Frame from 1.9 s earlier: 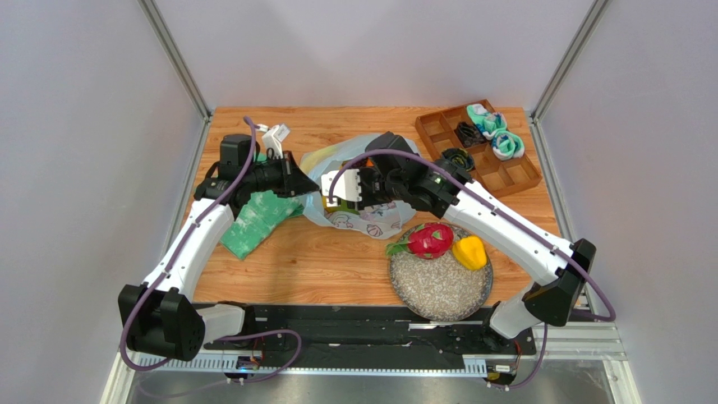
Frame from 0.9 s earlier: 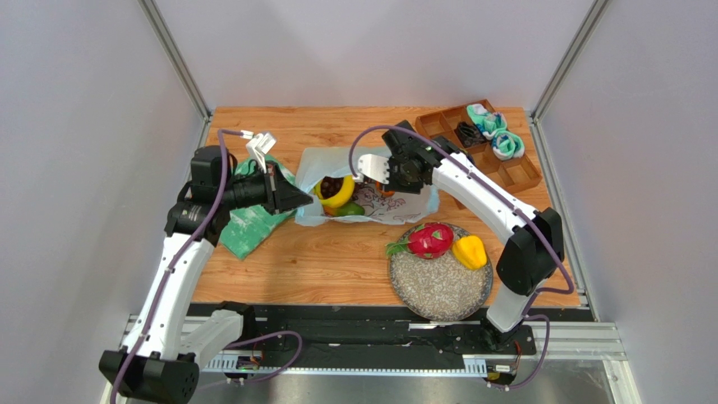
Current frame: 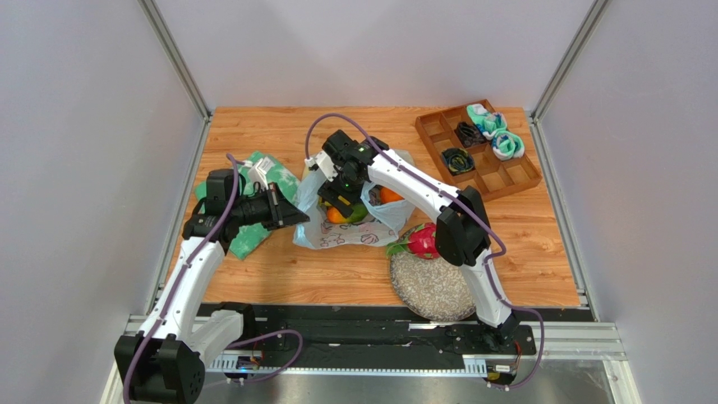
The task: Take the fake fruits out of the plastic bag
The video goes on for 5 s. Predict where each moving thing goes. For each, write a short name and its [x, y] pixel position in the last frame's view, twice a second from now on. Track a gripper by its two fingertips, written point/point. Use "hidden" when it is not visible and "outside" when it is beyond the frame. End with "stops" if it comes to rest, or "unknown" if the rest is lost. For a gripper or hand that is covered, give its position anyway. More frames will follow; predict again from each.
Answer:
single yellow banana: hidden [347, 193] [341, 196] [343, 194] [343, 195] [343, 197] [343, 203] [341, 207] [345, 206] [361, 196] [403, 240]
orange-green mango: [348, 213] [348, 213] [352, 215] [355, 217] [356, 217] [356, 218] [359, 220] [356, 217] [359, 221] stops
yellow banana bunch: hidden [329, 168] [329, 168] hidden hidden hidden hidden [328, 184] [332, 184] [336, 185] [338, 185]
round orange: [390, 193] [389, 195] [387, 196] [389, 196] [387, 192] [387, 191] [384, 192] hidden hidden [390, 209] hidden
robot's left gripper: [308, 218]/[308, 218] [309, 218]/[309, 218] [307, 217]/[307, 217] [305, 196]/[305, 196] [304, 191]/[304, 191] [303, 194]/[303, 194] [303, 196]/[303, 196] [304, 167]/[304, 167] [303, 162]/[303, 162] [304, 172]/[304, 172] [304, 170]/[304, 170]
robot's right gripper: [347, 215]/[361, 197] [346, 182]/[370, 179] [344, 193]/[355, 192] [358, 196]/[359, 196] [343, 199]/[366, 197] [337, 189]/[361, 187] [344, 196]/[353, 195] [335, 204]/[344, 202] [343, 211]/[349, 203] [352, 168]/[356, 156] [411, 257]/[408, 246]

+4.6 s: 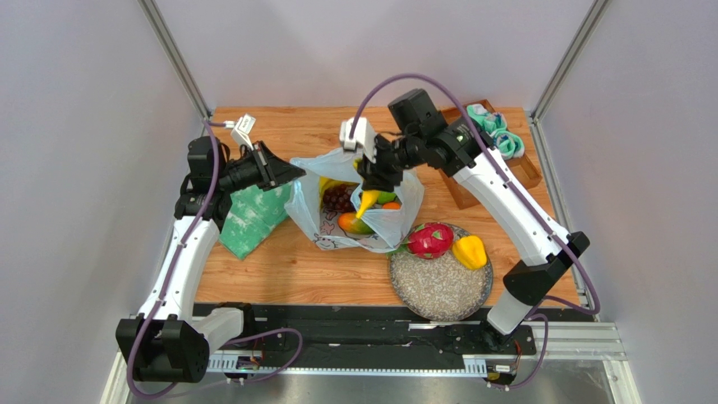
single yellow banana: [367, 192] [417, 259] [429, 278] [423, 268] stops
orange-green mango: [358, 224] [358, 224] [357, 224] [356, 225] [356, 225] [356, 226] [355, 227] [353, 228] hidden hidden [355, 198]
robot's left gripper: [304, 171]/[304, 171] [304, 170]/[304, 170] [304, 173]/[304, 173] [304, 177]/[304, 177] [302, 183]/[302, 183] [301, 186]/[301, 186] [297, 182]/[297, 182] [293, 189]/[293, 189] stops
robot's right gripper: [364, 186]/[366, 172] [417, 269]/[414, 258] [428, 292]/[422, 264] [355, 218]/[354, 180] [356, 227]/[358, 210] [355, 226]/[357, 201] [340, 225]/[339, 204] [347, 238]/[346, 214] [361, 240]/[359, 219] [350, 216]/[351, 194] [350, 213]/[353, 190]

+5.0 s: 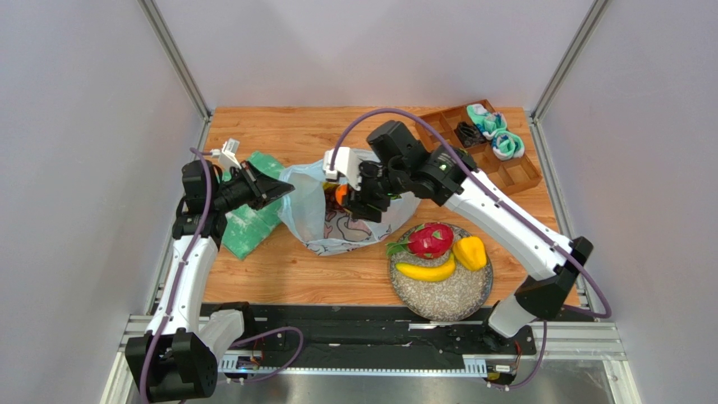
light blue plastic bag: [348, 203] [349, 202] [349, 202] [349, 202] [349, 202] [347, 202] [346, 200] [344, 187] [345, 191] [342, 190] [346, 196]
orange-green mango: [355, 198] hidden hidden [466, 282] [467, 297] [464, 285] [465, 293] stops
robot's left gripper: [292, 186]/[292, 186] [292, 186]/[292, 186] [293, 186]/[293, 186] [292, 187]/[292, 187] [292, 188]/[292, 188] [288, 185]/[288, 185] [287, 187]/[287, 187] [280, 147]/[294, 158] [340, 178]/[347, 187] [333, 164]/[340, 180] [330, 166]/[337, 183]
robot's right gripper: [354, 214]/[357, 190] [453, 269]/[458, 248] [475, 286]/[473, 264] [470, 291]/[458, 260] [436, 246]/[436, 208] [351, 217]/[352, 187] [354, 206]/[354, 200] [386, 163]/[386, 163] [383, 202]/[383, 202] [390, 209]/[390, 209] [388, 211]/[388, 211]

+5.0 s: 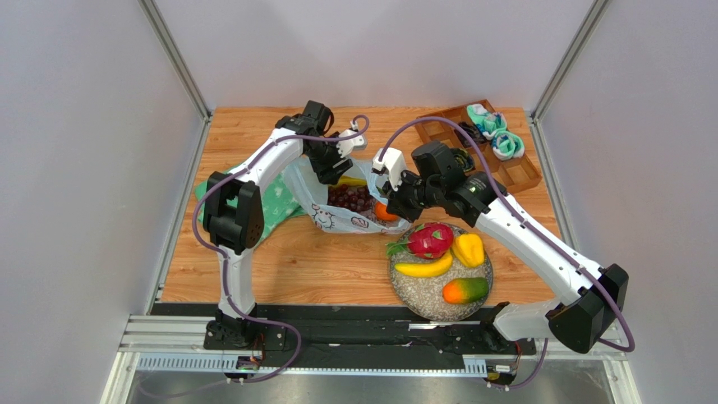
light blue plastic bag: [346, 196] [350, 196] [344, 194] [338, 203] [340, 199] [338, 199] [338, 199] [338, 199] [324, 194] [321, 190] [321, 189]
yellow banana bunch: [346, 182] [343, 183] [344, 175] [342, 192] [344, 183] [341, 175] [342, 175] [342, 174] [343, 150] [388, 130] [419, 192]
round orange: [386, 211] [385, 211] [383, 215] hidden [364, 218] [367, 221] [367, 221] [367, 221] hidden hidden hidden
dark red grapes: [350, 199] [352, 199] [346, 204] [339, 214] [339, 213] [337, 213] [337, 213] [337, 213] [332, 211] hidden hidden
round green fruit: hidden hidden [372, 194] [360, 199] [361, 195] [362, 196] [362, 195] [362, 195] [360, 189] stops
robot's left gripper: [330, 167]/[337, 183] [331, 168]/[335, 178] [337, 162]/[339, 168] [335, 188]/[338, 191] [341, 181]/[344, 182] [343, 174]/[345, 174] [343, 177]/[345, 176] [343, 177]/[345, 176] [331, 156]/[338, 155] [316, 124]/[323, 133] [302, 129]/[315, 144]
robot's right gripper: [388, 211]/[388, 211] [385, 213]/[385, 213] [384, 198]/[384, 198] [380, 177]/[395, 160] [370, 176]/[379, 164] [353, 188]/[368, 180] [361, 161]/[374, 158] [364, 157]/[370, 155] [363, 132]/[365, 130] [408, 110]/[411, 107] [460, 176]/[463, 172]

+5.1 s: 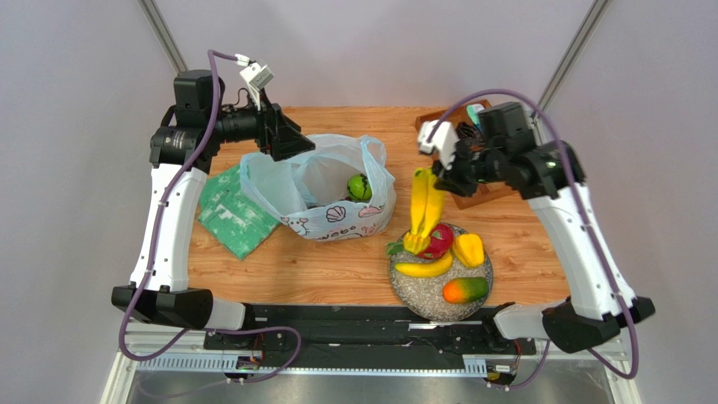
single yellow banana: [424, 268] [426, 266] [433, 258] stops
yellow banana bunch: [424, 211] [409, 284] [416, 287] [414, 287] [413, 284] [412, 280] [415, 270] [418, 267] [414, 289] stops
robot's left gripper: [301, 129]/[315, 144] [296, 149]/[311, 166] [294, 154]/[309, 172] [297, 155]/[312, 171] [299, 164]/[313, 178] [299, 171]/[313, 184] [299, 176]/[313, 188] [303, 177]/[316, 188] [319, 190]/[330, 201] [318, 198]/[329, 209] [318, 198]/[329, 209]
robot's right gripper: [437, 185]/[439, 181] [398, 261]/[396, 257] [403, 266]/[400, 259] [411, 274]/[399, 240] [451, 307]/[433, 278] [441, 320]/[423, 308] [446, 318]/[437, 313] [428, 314]/[428, 313] [421, 337]/[420, 337] [419, 338]/[417, 335] [434, 326]/[424, 311]

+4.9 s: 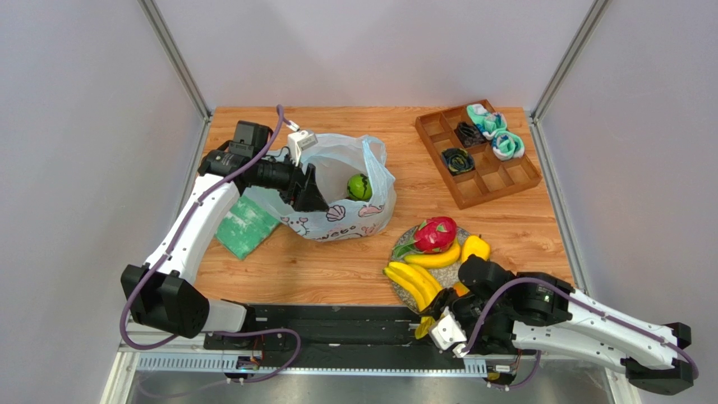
light blue plastic bag: [321, 189] [321, 189] [321, 189] [330, 196] [325, 193] [331, 197] [334, 205] [332, 200] [335, 219] [334, 233] [333, 237]
round orange: hidden hidden hidden hidden [369, 217] hidden hidden hidden hidden hidden [363, 235]
dark red grapes: hidden hidden hidden [333, 212] [332, 211] [336, 212] [333, 213] [330, 213] [329, 221] [330, 231] [329, 237]
yellow lemon: hidden hidden hidden [385, 199] hidden hidden [374, 199] hidden hidden [380, 209] [379, 216]
robot's left gripper: [318, 197]/[329, 208] [311, 200]/[323, 215] [256, 170]/[284, 185] [270, 199]/[270, 199] [291, 238]/[291, 238] [274, 219]/[285, 220] [244, 195]/[272, 198] [279, 198]/[279, 198] [295, 257]/[295, 257] [295, 271]/[295, 271] [295, 274]/[295, 274]
robot's right gripper: [430, 332]/[420, 317] [424, 285]/[420, 251] [343, 210]/[350, 181] [354, 256]/[358, 236] [354, 231]/[360, 204] [353, 216]/[356, 205] [368, 266]/[368, 253] [362, 209]/[366, 195] [373, 260]/[375, 246] [358, 228]/[360, 214] [339, 226]/[344, 217]

